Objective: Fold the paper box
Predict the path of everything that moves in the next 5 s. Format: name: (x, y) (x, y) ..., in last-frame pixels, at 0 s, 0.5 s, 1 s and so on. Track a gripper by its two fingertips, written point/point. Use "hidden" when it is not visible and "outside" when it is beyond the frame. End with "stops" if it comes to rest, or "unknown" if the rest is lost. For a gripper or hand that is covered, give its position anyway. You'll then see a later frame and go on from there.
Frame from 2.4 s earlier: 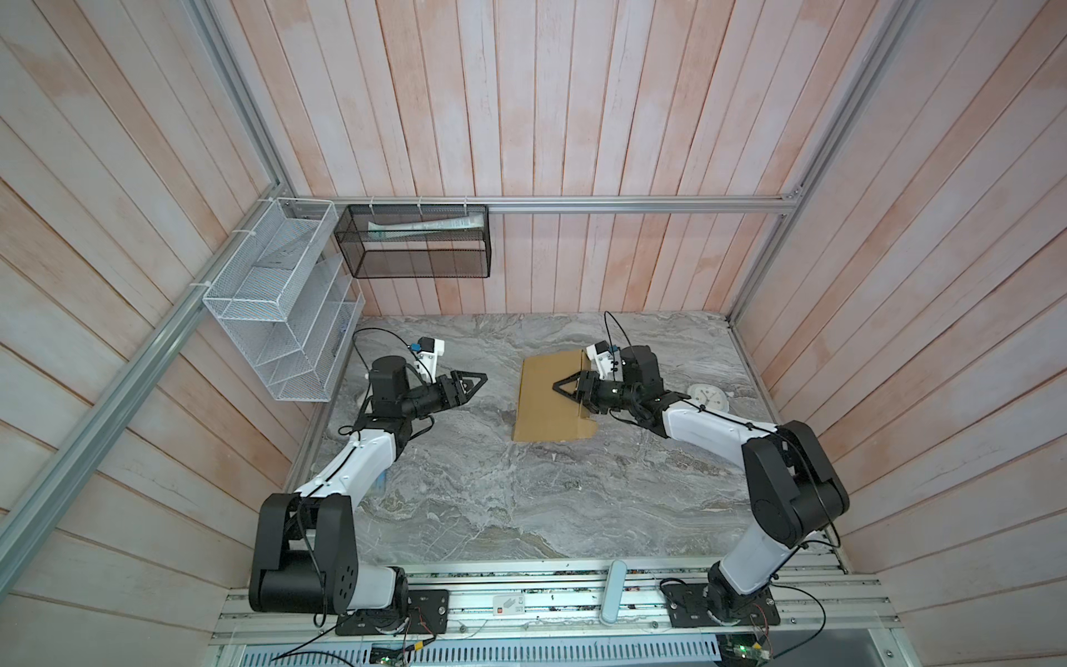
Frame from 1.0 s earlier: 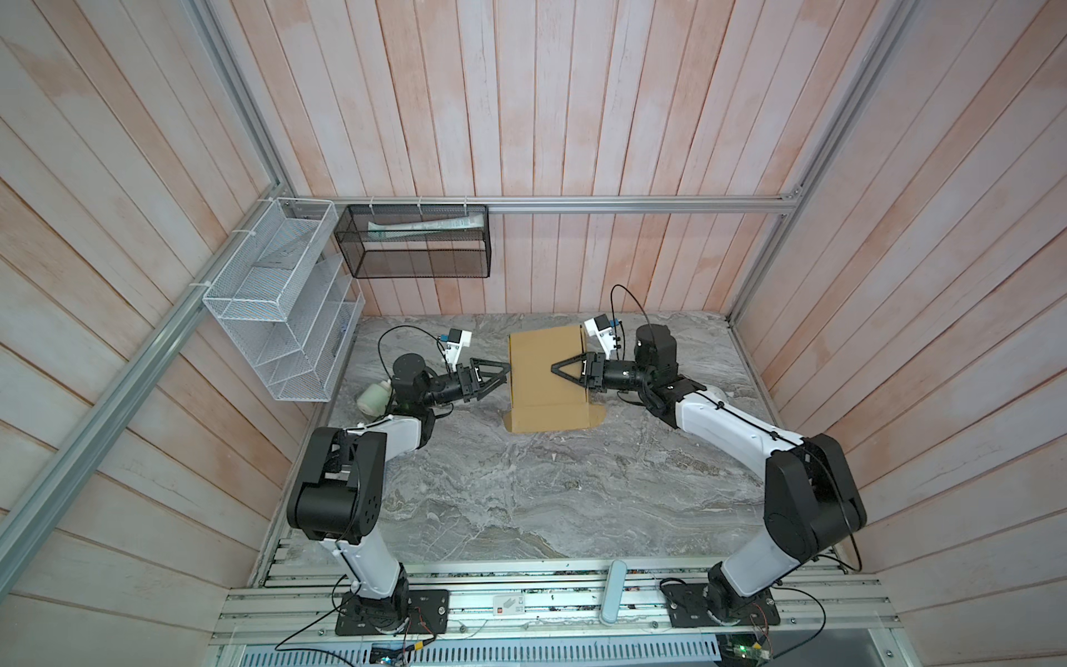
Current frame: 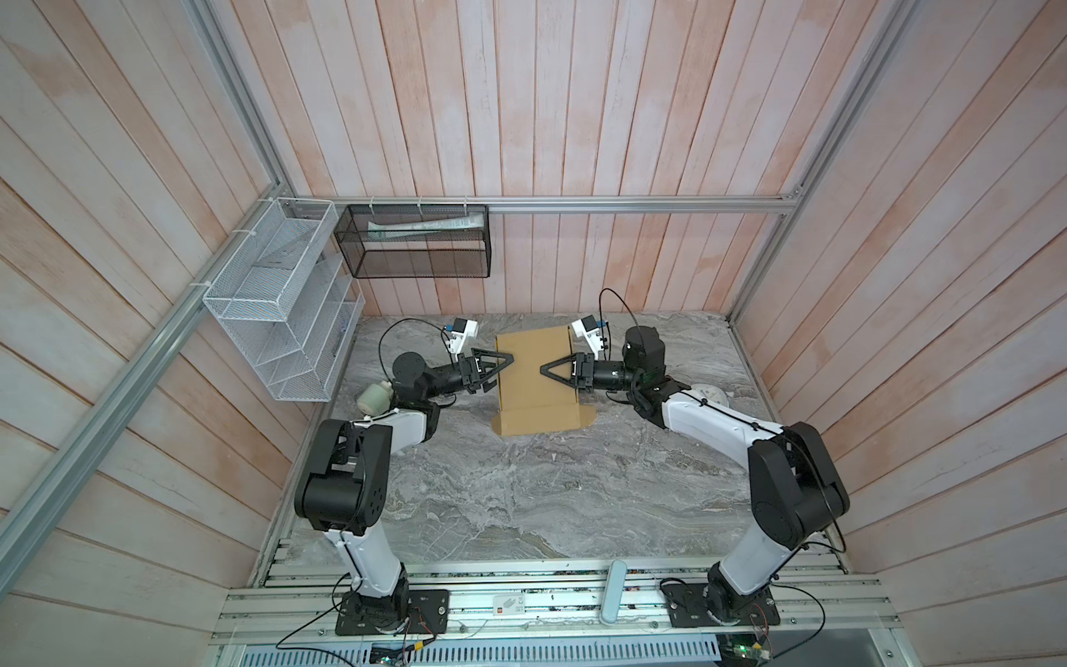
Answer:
brown cardboard box: (539, 382) (534, 379) (527, 377) (523, 377) (520, 377) (519, 377) (518, 377) (511, 375) (503, 374) (498, 379) (495, 387)
robot's left gripper: (513, 367)/(512, 359) (515, 364)/(513, 357) (515, 363)/(512, 355) (514, 360)/(510, 353) (514, 363)/(511, 356) (514, 363)/(512, 358) (512, 363)/(510, 357) (500, 363)/(498, 356) (491, 366)/(490, 355) (489, 378)/(487, 361) (487, 392)/(485, 373)
robot's right gripper: (541, 370)/(545, 374) (538, 367)/(541, 371) (529, 366)/(532, 370) (523, 365)/(527, 369) (522, 364)/(525, 368) (521, 365)/(525, 370) (521, 365)/(526, 370) (546, 364)/(552, 368) (566, 369)/(578, 365) (556, 411)/(574, 389) (555, 420)/(573, 390)

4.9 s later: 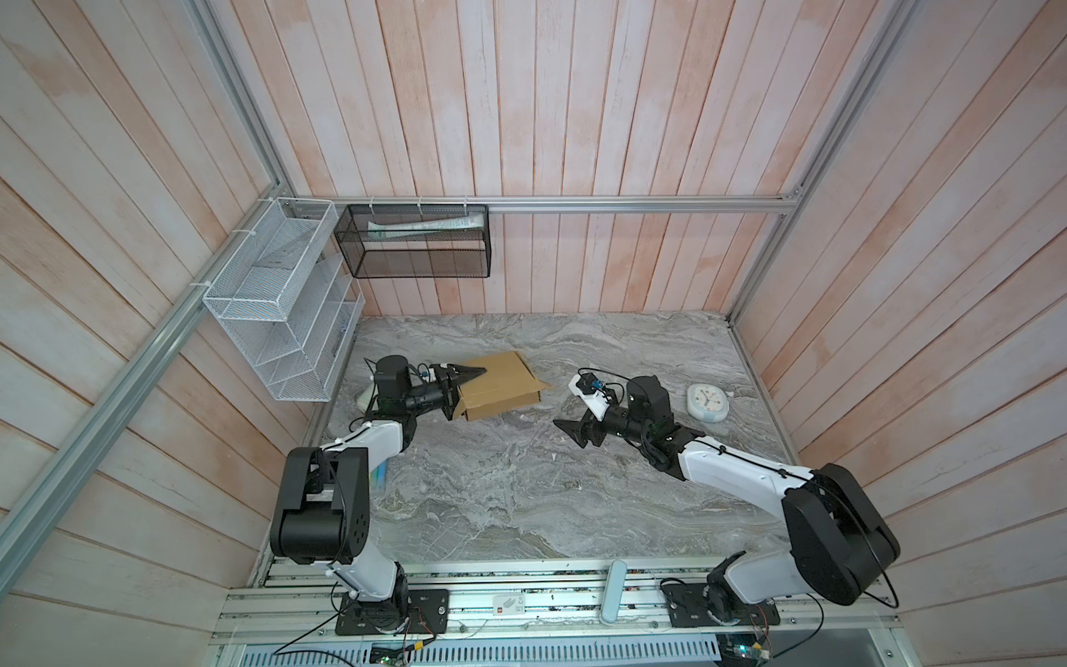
brown cardboard box: (495, 385) (495, 392) (499, 404) (502, 414) stops
robot's left gripper: (488, 389)/(485, 371) (486, 398)/(484, 378) (486, 408)/(486, 387) (487, 421)/(487, 400) stops
robot's right gripper: (555, 421)/(572, 393) (554, 420)/(570, 386) (550, 424)/(563, 388) (543, 432)/(554, 395) (534, 439)/(544, 401) (524, 447)/(532, 407) (512, 447)/(518, 407) (508, 447)/(514, 408) (508, 442)/(515, 408) stops

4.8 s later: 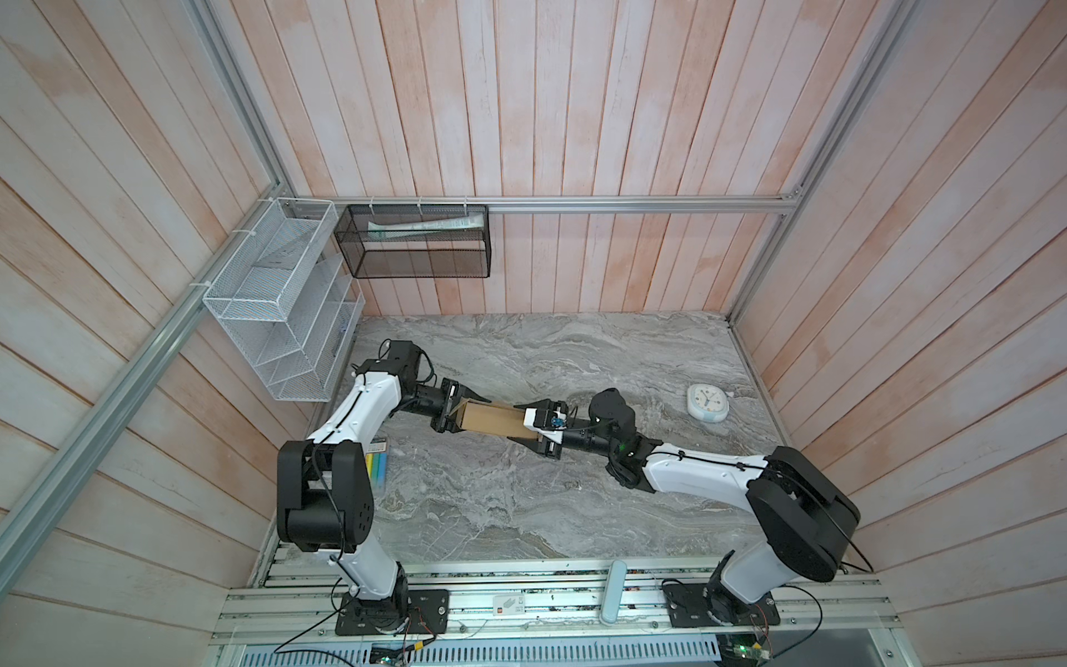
brown cardboard box: (502, 422) (502, 420) (502, 420) (505, 417) (514, 419) (521, 419) (523, 420) (522, 419) (521, 422) stops
robot's left gripper: (485, 425)/(491, 404) (485, 426)/(491, 403) (482, 427)/(489, 402) (468, 417)/(475, 392) (444, 393)/(451, 369) (427, 371)/(437, 352) (425, 363)/(436, 346) (440, 358)/(455, 346) (435, 358)/(453, 352) (450, 380)/(467, 380) (464, 392)/(481, 396)
robot's right gripper: (508, 437)/(514, 409) (508, 436)/(514, 410) (509, 435)/(515, 410) (511, 433)/(518, 408) (523, 437)/(530, 414) (529, 438)/(537, 415) (531, 441)/(538, 419) stops

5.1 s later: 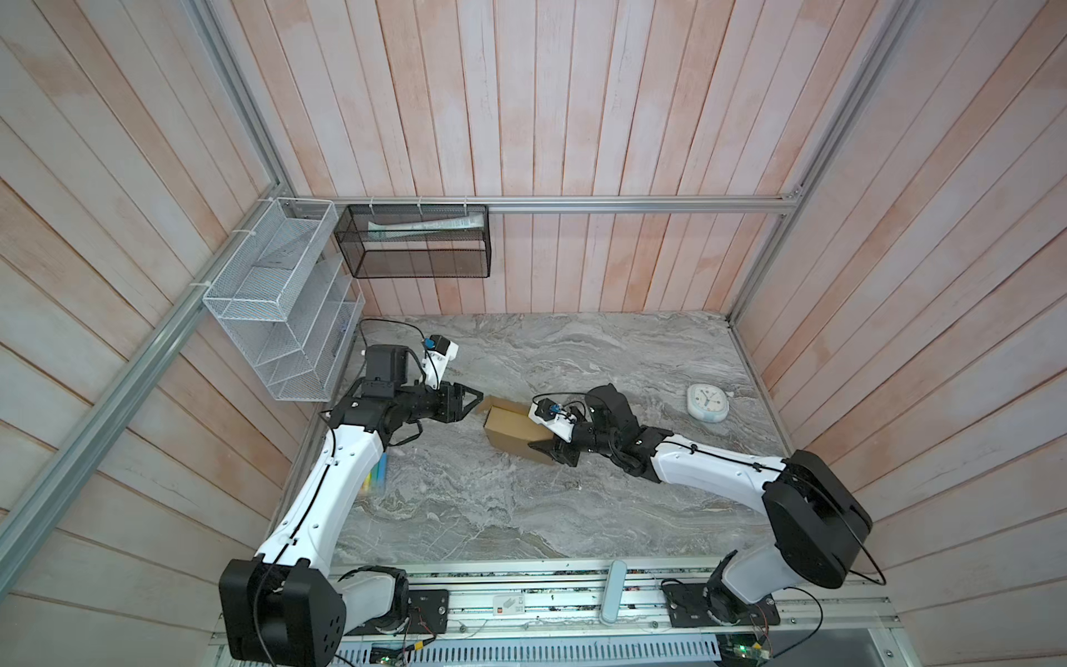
robot's left gripper: (466, 393)/(482, 397) (469, 399)/(485, 402) (472, 399)/(489, 403) (482, 405)/(494, 409) stops

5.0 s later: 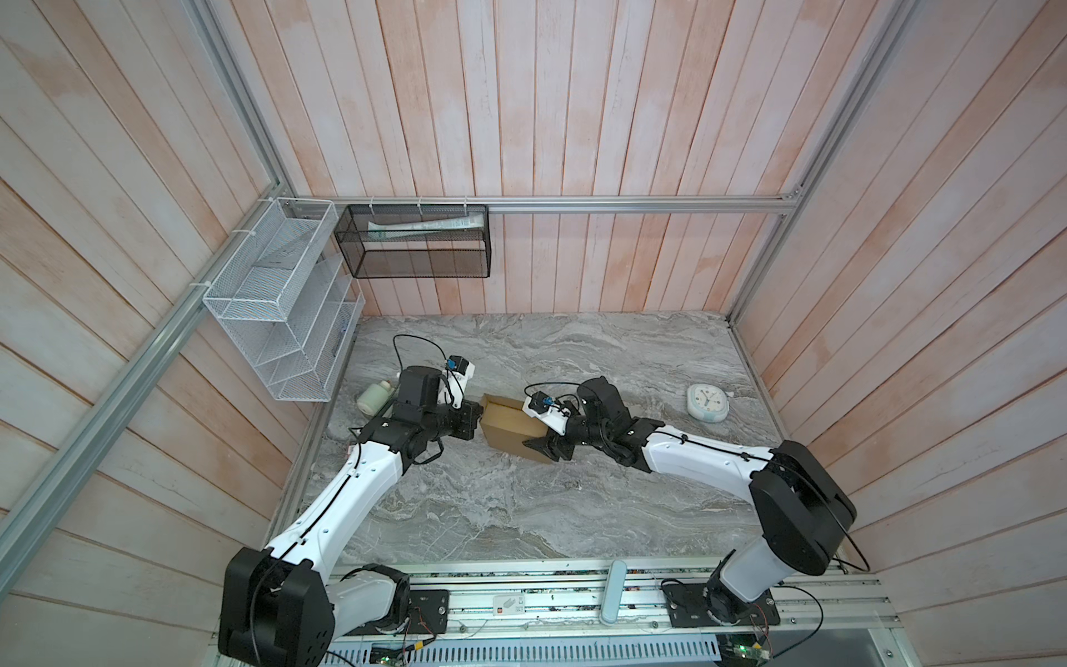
robot's right gripper: (524, 443)/(533, 417) (526, 438)/(537, 409) (533, 424)/(549, 396) (537, 400)/(558, 382) (541, 403)/(560, 394) (541, 410)/(557, 406) (542, 417)/(554, 414) stops

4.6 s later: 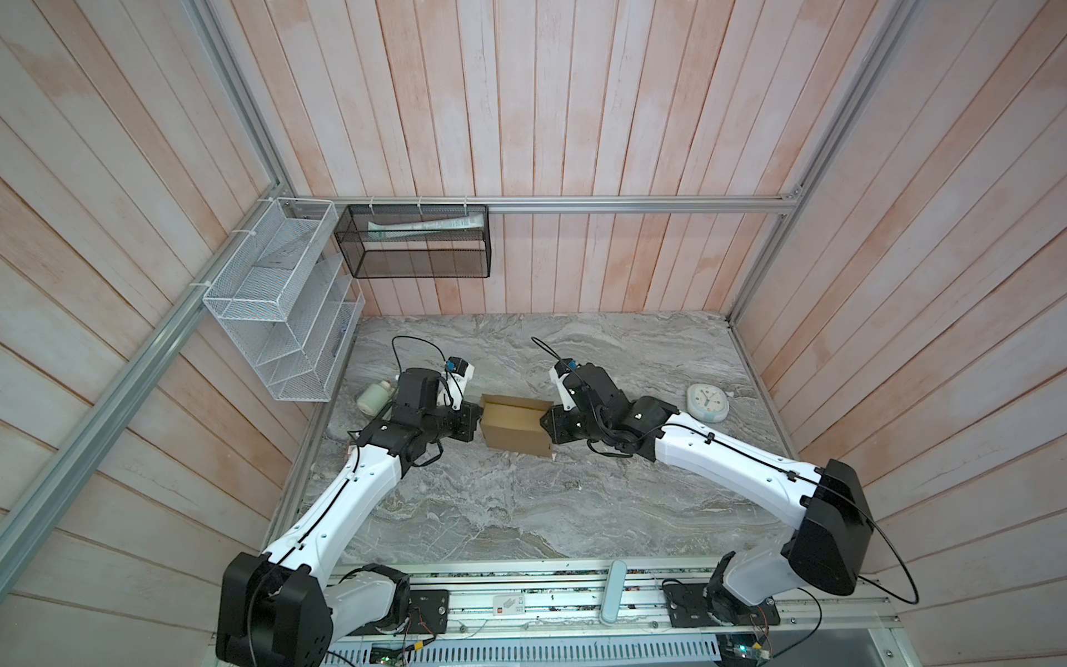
robot's right gripper: (541, 422)/(550, 420) (545, 420)/(553, 419) (551, 422)/(554, 421) (553, 422)/(553, 421) (552, 421)/(552, 421) (551, 422)/(552, 421) (550, 414)/(566, 407) (540, 418)/(566, 386) (537, 421)/(561, 382) (531, 428)/(551, 387) (530, 433)/(547, 394)

